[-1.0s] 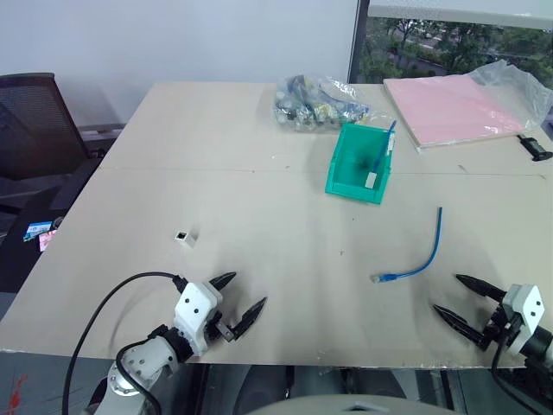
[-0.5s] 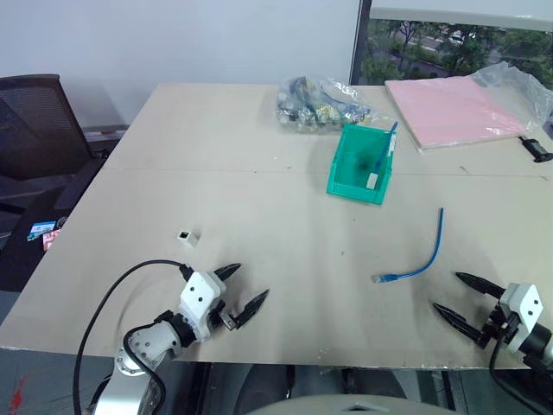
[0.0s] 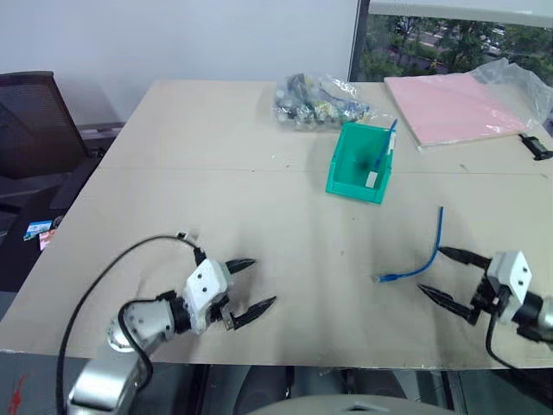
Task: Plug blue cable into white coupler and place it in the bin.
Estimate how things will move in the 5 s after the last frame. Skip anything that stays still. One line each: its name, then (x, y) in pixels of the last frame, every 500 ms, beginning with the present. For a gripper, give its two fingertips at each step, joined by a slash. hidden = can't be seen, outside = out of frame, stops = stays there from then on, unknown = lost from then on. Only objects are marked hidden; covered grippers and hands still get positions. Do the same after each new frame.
blue cable: (424, 262) (424, 262) (405, 251) (385, 239) (374, 233) (375, 237) (378, 235) (378, 214) (385, 217) (406, 206) (421, 198)
left gripper: (257, 261)/(277, 297) (290, 251)/(296, 303) (295, 238)/(300, 285) (299, 225)/(305, 267) (310, 222)/(315, 256) (322, 235)/(324, 252) (336, 239)/(336, 244) (347, 224)/(347, 227) (350, 227)/(350, 230) (321, 212)/(331, 224) (274, 199)/(297, 216)
right gripper: (437, 247)/(417, 284) (384, 264)/(381, 296) (374, 247)/(369, 281) (365, 230)/(356, 266) (377, 236)/(362, 272) (384, 246)/(365, 278) (378, 259)/(360, 284) (362, 221)/(349, 237) (355, 218)/(350, 225) (376, 204)/(371, 209) (391, 194)/(387, 198)

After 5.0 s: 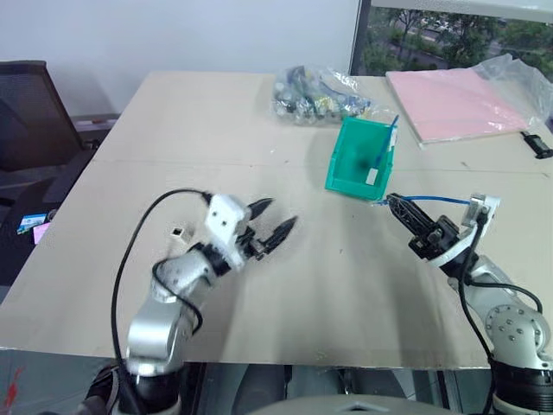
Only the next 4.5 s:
blue cable: (421, 198) (414, 200) (408, 203) (401, 204) (388, 205) (383, 200) (371, 193) (367, 183) (375, 139) (388, 97)
white coupler: (185, 238) (189, 237) (192, 236) (234, 232) (336, 246) (337, 249) (335, 249) (332, 239) (337, 196) (353, 155)
left gripper: (274, 199)/(297, 216) (243, 210)/(263, 222) (211, 221)/(229, 228) (235, 227)/(246, 232) (340, 243)/(344, 257) (341, 245)/(345, 260) (339, 245)/(343, 261) (338, 238)/(343, 260) (325, 200)/(341, 223) (308, 159)/(338, 173)
right gripper: (391, 194)/(387, 198) (385, 196)/(381, 201) (378, 199)/(374, 203) (368, 206)/(364, 211) (339, 228)/(336, 236) (338, 236)/(337, 243) (334, 237)/(334, 246) (332, 224)/(332, 232) (340, 175)/(339, 181) (354, 135)/(354, 139)

